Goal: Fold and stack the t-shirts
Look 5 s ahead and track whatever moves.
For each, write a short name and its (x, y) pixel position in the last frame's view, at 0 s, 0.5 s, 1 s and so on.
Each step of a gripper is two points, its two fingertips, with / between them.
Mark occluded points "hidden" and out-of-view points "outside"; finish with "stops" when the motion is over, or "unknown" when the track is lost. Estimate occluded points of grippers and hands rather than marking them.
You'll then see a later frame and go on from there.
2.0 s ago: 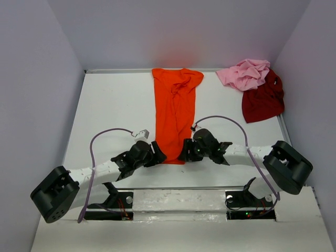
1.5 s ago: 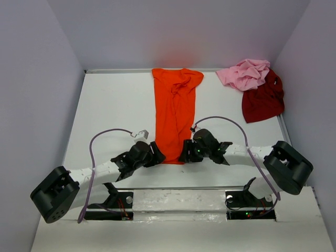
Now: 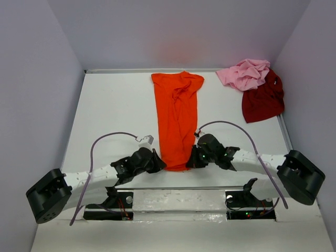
orange t-shirt: (177, 117) (178, 117) (178, 114) (178, 110) (178, 108) (178, 107) stops
robot's left gripper: (165, 164)/(165, 164) (168, 165)/(168, 165) (169, 150)/(169, 150) (162, 132)/(162, 132) (163, 125)/(163, 125) (166, 115)/(166, 115) (163, 112)/(164, 112) (153, 111)/(163, 108) (151, 114)/(161, 111) (149, 113)/(159, 111) (146, 114)/(156, 112)
robot's right gripper: (186, 167)/(186, 167) (190, 166)/(190, 166) (188, 152)/(188, 152) (186, 141)/(186, 141) (187, 130)/(187, 130) (190, 114)/(190, 114) (185, 112)/(192, 112) (187, 108)/(199, 107) (183, 108)/(194, 107) (174, 104)/(185, 102) (172, 109)/(183, 106)

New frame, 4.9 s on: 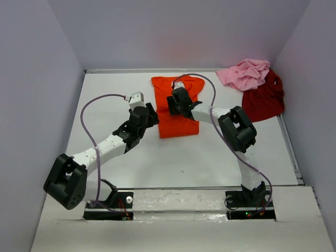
robot's left gripper: (147, 116)/(156, 114) (145, 116)/(155, 114) (144, 115)/(154, 113) (144, 116)/(154, 114) (144, 116)/(154, 114) (145, 119)/(155, 116) (149, 124)/(159, 122) (158, 132)/(167, 130) (164, 130)/(172, 128) (167, 129)/(168, 129) (168, 130)/(168, 130)
robot's right gripper: (172, 109)/(183, 107) (178, 106)/(179, 106) (180, 106)/(180, 106) (185, 99)/(185, 99) (192, 100)/(193, 100) (186, 105)/(199, 103) (192, 105)/(206, 105) (199, 127)/(212, 129) (196, 128)/(209, 131) (199, 127)/(200, 127) (198, 129)/(198, 129)

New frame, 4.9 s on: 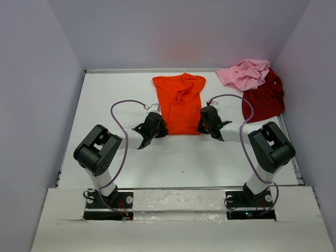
orange t-shirt: (181, 103) (184, 115) (184, 128) (182, 122) (181, 116) (182, 113) (182, 112) (187, 120) (192, 130) stops
robot's left gripper: (167, 130)/(167, 130) (171, 142)/(171, 142) (173, 156)/(173, 156) (169, 141)/(169, 141) (160, 119)/(160, 119) (163, 108)/(163, 108) (162, 125)/(162, 125) (164, 128)/(164, 128) (164, 127)/(164, 127) (165, 126)/(165, 126) (161, 126)/(161, 126)
robot's right gripper: (198, 128)/(198, 128) (200, 140)/(200, 140) (205, 149)/(205, 149) (203, 136)/(203, 136) (201, 124)/(201, 124) (197, 109)/(197, 109) (200, 113)/(200, 113) (211, 138)/(211, 138) (211, 149)/(216, 150) (203, 136)/(216, 137) (183, 127)/(195, 127)

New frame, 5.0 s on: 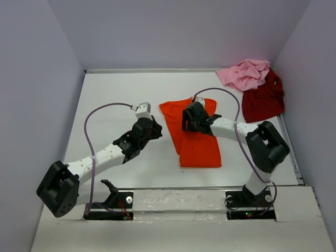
orange t-shirt: (193, 131) (189, 125) (183, 116) stops
robot's left gripper: (161, 126)/(161, 126) (159, 127)/(159, 127) (158, 128)/(158, 128) (154, 131)/(166, 129) (160, 143)/(173, 142) (165, 146)/(178, 144) (167, 148)/(179, 147) (171, 148)/(179, 148) (175, 150)/(176, 150) (175, 149)/(178, 149) (170, 147)/(182, 146)
robot's right gripper: (183, 127)/(195, 127) (174, 119)/(185, 120) (169, 111)/(180, 111) (184, 95)/(197, 95) (202, 144)/(214, 146) (202, 144)/(213, 147) (200, 144)/(211, 147) (202, 144)/(206, 145) (203, 144)/(205, 144) (199, 144)/(209, 147) (199, 144)/(208, 147)

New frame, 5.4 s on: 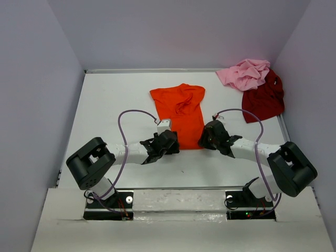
orange t-shirt: (183, 116) (183, 120) (183, 123) (183, 127) (181, 122) (178, 118) (177, 115) (180, 112) (177, 110) stops
robot's left gripper: (168, 146)/(178, 146) (174, 146)/(174, 146) (175, 153)/(175, 153) (173, 152)/(173, 152) (168, 142)/(168, 142) (161, 124)/(161, 124) (161, 113)/(161, 113) (165, 107)/(165, 107) (160, 102)/(161, 102) (150, 102)/(160, 100) (149, 108)/(159, 106)
robot's right gripper: (198, 142)/(204, 144) (201, 144)/(201, 144) (204, 147)/(205, 147) (208, 148)/(208, 148) (202, 135)/(202, 135) (195, 122)/(195, 122) (194, 109)/(194, 109) (197, 106)/(197, 106) (188, 100)/(191, 100) (186, 101)/(198, 101) (178, 96)/(190, 95)

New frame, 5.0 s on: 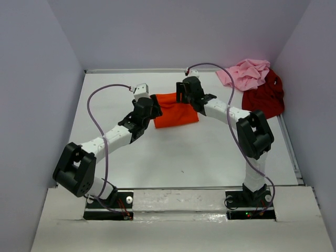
robot's left gripper: (149, 108)/(159, 106) (146, 115)/(157, 113) (146, 118)/(157, 116) (145, 118)/(157, 116) (145, 118)/(156, 116) (145, 120)/(156, 118) (145, 121)/(156, 119) (149, 120)/(159, 118) (145, 118)/(155, 114) stops
robot's right gripper: (178, 96)/(190, 95) (168, 95)/(179, 94) (162, 106)/(173, 104) (163, 106)/(174, 104) (167, 100)/(178, 98) (169, 96)/(179, 95) (175, 93)/(187, 92) (176, 93)/(188, 91) (171, 124)/(181, 117) (177, 118)/(186, 109) (171, 125)/(180, 114)

